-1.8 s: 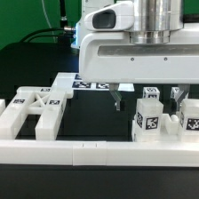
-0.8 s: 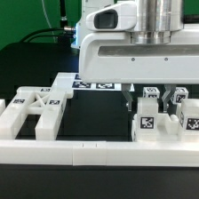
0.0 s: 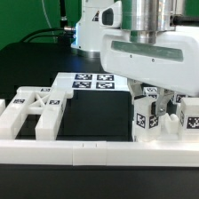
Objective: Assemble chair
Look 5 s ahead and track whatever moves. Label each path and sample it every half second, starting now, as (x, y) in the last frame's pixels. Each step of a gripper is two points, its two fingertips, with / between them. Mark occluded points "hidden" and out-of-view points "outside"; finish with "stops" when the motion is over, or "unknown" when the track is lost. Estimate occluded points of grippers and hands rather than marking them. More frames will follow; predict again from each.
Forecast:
white chair leg: (147, 120) (148, 120) (149, 119) (149, 120) (149, 120) (149, 120) (147, 119) (140, 115) (137, 114) stops
white chair leg: (192, 120) (192, 119) (191, 119) (191, 120) (191, 121) (191, 121) (190, 120) (185, 119) (181, 118) stops
white chair seat: (167, 132) (167, 131) (167, 131) (166, 132) (166, 132) (166, 132) (165, 132) (161, 129) (157, 129) stops
gripper: (141, 108)/(156, 113) (146, 107)/(154, 113) (146, 107)/(152, 113) (133, 105)/(161, 116) (127, 107)/(167, 114) (124, 109)/(168, 112) (130, 110)/(157, 111) (132, 107)/(151, 109) (128, 105)/(146, 108) (114, 93)/(156, 95) (114, 93)/(158, 96)

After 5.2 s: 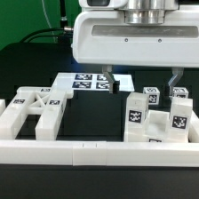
white chair leg: (136, 113) (136, 113) (137, 116) (137, 117) (136, 117) (136, 117) (133, 105) (124, 86) (116, 90) (102, 98) (89, 107)
white chair leg: (180, 118) (180, 118) (182, 119) (182, 120) (181, 120) (179, 116) (176, 103) (171, 82) (163, 84) (146, 91) (128, 106)
white chair seat: (157, 129) (157, 129) (158, 131) (157, 132) (156, 132) (153, 131) (150, 119) (143, 101) (137, 100) (125, 98) (113, 94)
gripper: (118, 93)/(162, 95) (113, 101)/(153, 104) (109, 115)/(147, 120) (110, 120)/(148, 124) (111, 126)/(148, 130) (118, 131)/(136, 133) (117, 124)/(135, 126) (105, 96)/(124, 98) (102, 93)/(121, 94) (94, 86)/(111, 88) (83, 80)/(99, 84)

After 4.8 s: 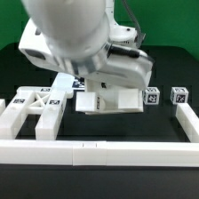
white chair leg: (89, 102) (89, 114) (90, 121) stops
white chair leg: (128, 99) (126, 116) (125, 126) stops
white chair seat: (113, 93) (113, 97) (113, 99) stops
gripper: (86, 81)/(102, 85) (85, 86)/(101, 91) (79, 89)/(111, 98) (75, 87)/(107, 97) (75, 90)/(109, 100) (64, 88)/(100, 93) (58, 88)/(96, 92) (23, 93)/(64, 93) (24, 101)/(64, 102) (22, 118)/(60, 119) (21, 118)/(59, 119)

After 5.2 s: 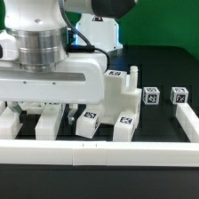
white chair backrest: (36, 110) (36, 110) (36, 110) (36, 110) (33, 108) (29, 97) (32, 67) (55, 45) (83, 48) (98, 53) (107, 57)
gripper: (23, 120)/(60, 121) (26, 126)/(63, 127) (27, 128)/(65, 129) (29, 131)/(66, 132) (39, 131)/(55, 132) (30, 116)/(46, 116) (29, 83)/(46, 83) (55, 53)/(73, 53) (80, 56)/(98, 56) (104, 63)/(121, 65) (116, 68)/(133, 69)

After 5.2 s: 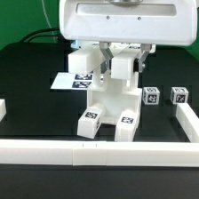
white chair leg: (91, 121) (91, 121) (91, 121) (91, 121) (93, 121) (93, 121) (91, 119) (84, 120) (84, 120) (82, 120) (81, 120)
white chair leg: (126, 126) (126, 126) (126, 126) (127, 126) (128, 126) (128, 126) (127, 125) (120, 125) (119, 125) (117, 126) (117, 126)
white chair seat: (114, 99) (114, 99) (114, 99) (115, 99) (116, 99) (117, 99) (115, 98) (108, 98) (107, 98) (106, 99) (106, 99)
white chair backrest: (110, 58) (112, 58) (114, 58) (116, 58) (118, 59) (118, 64) (116, 72) (109, 80) (108, 80) (106, 79) (106, 79)
gripper: (116, 69)/(134, 70) (115, 69)/(133, 70) (118, 69)/(135, 70) (122, 69)/(139, 71) (126, 70)/(143, 71) (126, 72)/(143, 73) (123, 82)/(140, 84) (115, 93)/(132, 95) (114, 94)/(131, 95) (102, 95)/(137, 98) (98, 91)/(136, 95)

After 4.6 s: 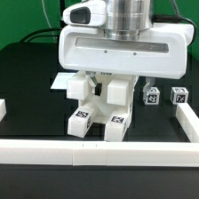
gripper: (101, 95)/(137, 98) (98, 87)/(136, 91) (104, 55)/(143, 58) (116, 50)/(154, 54) (146, 51)/(183, 55) (179, 58)/outside (180, 62)/outside (177, 76)/outside (175, 81)/outside (173, 85)/outside (172, 89)/outside

